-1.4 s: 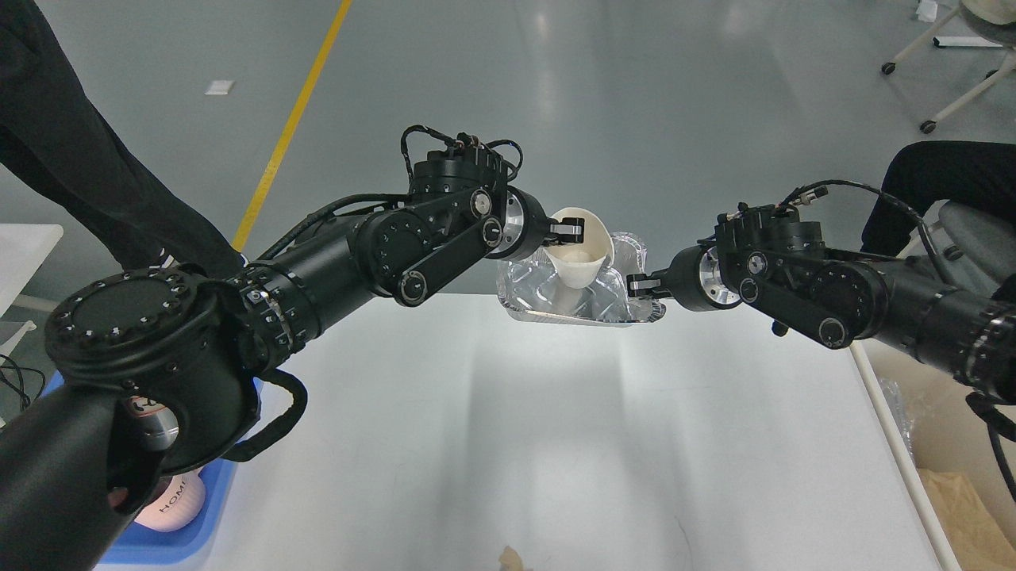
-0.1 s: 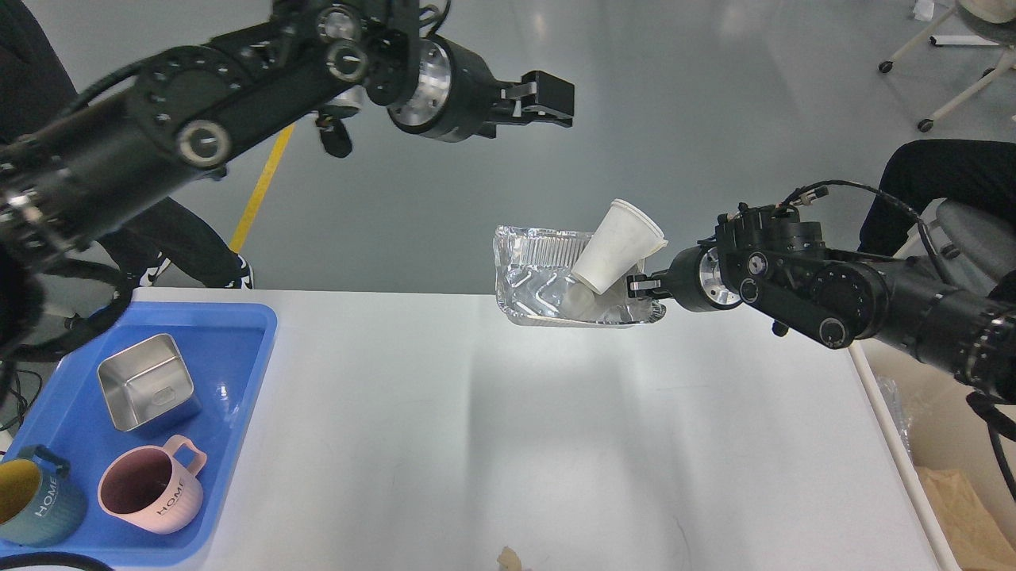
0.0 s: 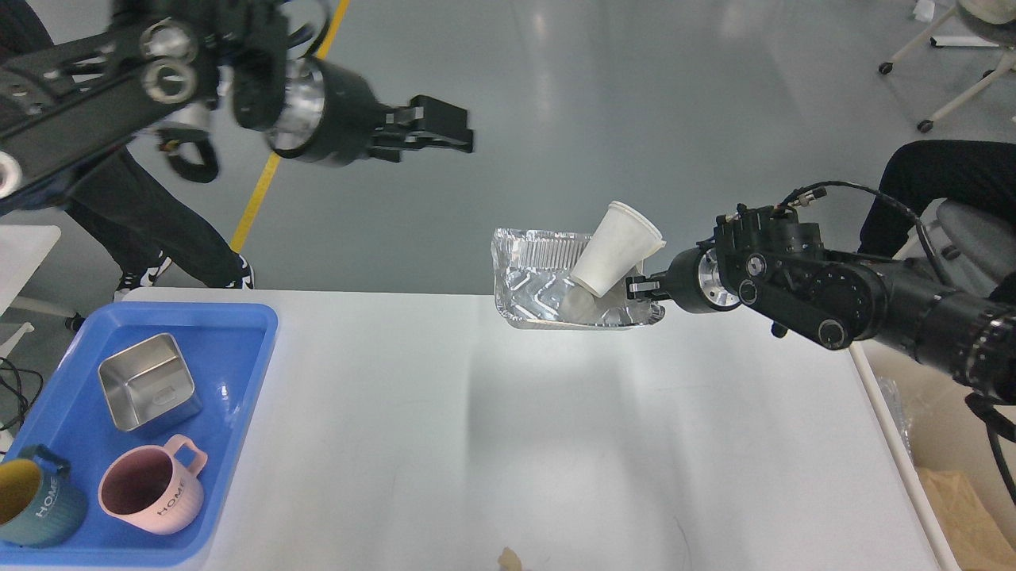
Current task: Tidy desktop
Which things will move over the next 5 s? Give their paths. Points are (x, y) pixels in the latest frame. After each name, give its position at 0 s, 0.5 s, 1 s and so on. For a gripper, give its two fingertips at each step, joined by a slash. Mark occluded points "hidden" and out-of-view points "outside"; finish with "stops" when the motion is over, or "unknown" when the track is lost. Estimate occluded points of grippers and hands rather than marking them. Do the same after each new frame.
white paper cup: (616, 249) (612, 250) (608, 250) (604, 252) (602, 250) (600, 245) (597, 240) (595, 237) (594, 236) (585, 237) (573, 241)
aluminum foil tray: (575, 279) (571, 280) (567, 280) (563, 283) (560, 280) (558, 276) (554, 271) (551, 268) (550, 268) (541, 269) (530, 274)
crumpled brown paper: (511, 568) (511, 568) (511, 568) (511, 568) (511, 568) hidden hidden hidden (478, 522) (395, 395) (381, 181)
robot's left gripper: (483, 142)/(415, 152) (140, 176)/(95, 208) (157, 226)/(128, 268) (193, 280)/(164, 319) (390, 453)/(335, 446) outside/(468, 543) outside/(482, 563) outside outside (394, 406)/(392, 406) (377, 187)/(375, 188)
robot's right gripper: (635, 286)/(635, 286) (627, 287)/(627, 287) (627, 287)/(627, 287) (621, 292)/(621, 292) (620, 288)/(620, 288) (618, 281)/(618, 281) (614, 281)/(614, 281) (612, 275)/(612, 275) (611, 275)/(611, 275) (604, 274)/(604, 274) (593, 278)/(593, 278)

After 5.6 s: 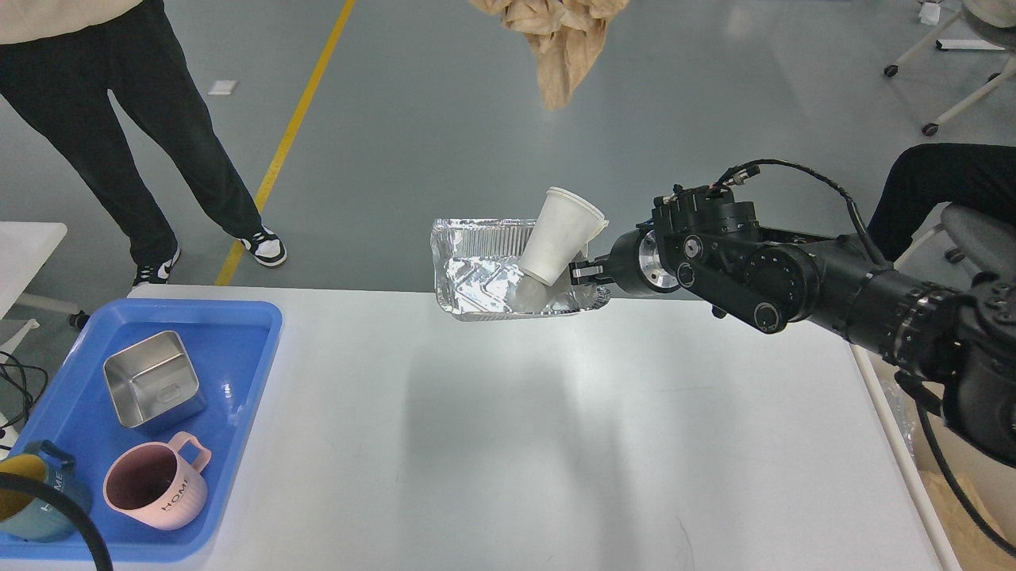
white paper cup: (560, 235) (565, 233) (565, 233) (568, 232) (570, 230) (587, 229) (691, 226) (897, 252) hidden hidden hidden
aluminum foil tray: (516, 270) (521, 268) (522, 268) (524, 267) (525, 267) (543, 266) (644, 258) (837, 278) (912, 315) (983, 354) (1004, 389)
crumpled brown paper: (554, 22) (461, 8) (465, 144) (486, 207) (506, 270) (526, 265) (623, 257) (810, 264) (890, 302) (967, 341) (999, 376)
robot's left gripper: outside outside (504, 234)/(501, 234) (514, 246)/(472, 251) (525, 234)/(464, 245) (532, 212)/(471, 227) (472, 121)/(415, 153) (343, 128)/(326, 185) (347, 153)/(385, 210) (332, 166)/(375, 218) (337, 187)/(380, 237)
robot's right gripper: (581, 271)/(581, 271) (584, 270)/(584, 270) (584, 267)/(584, 267) (584, 266)/(584, 266) (586, 266)/(586, 266) (596, 265)/(596, 265) (704, 257)/(704, 257) (899, 297)/(899, 297) (998, 333)/(998, 333) outside outside

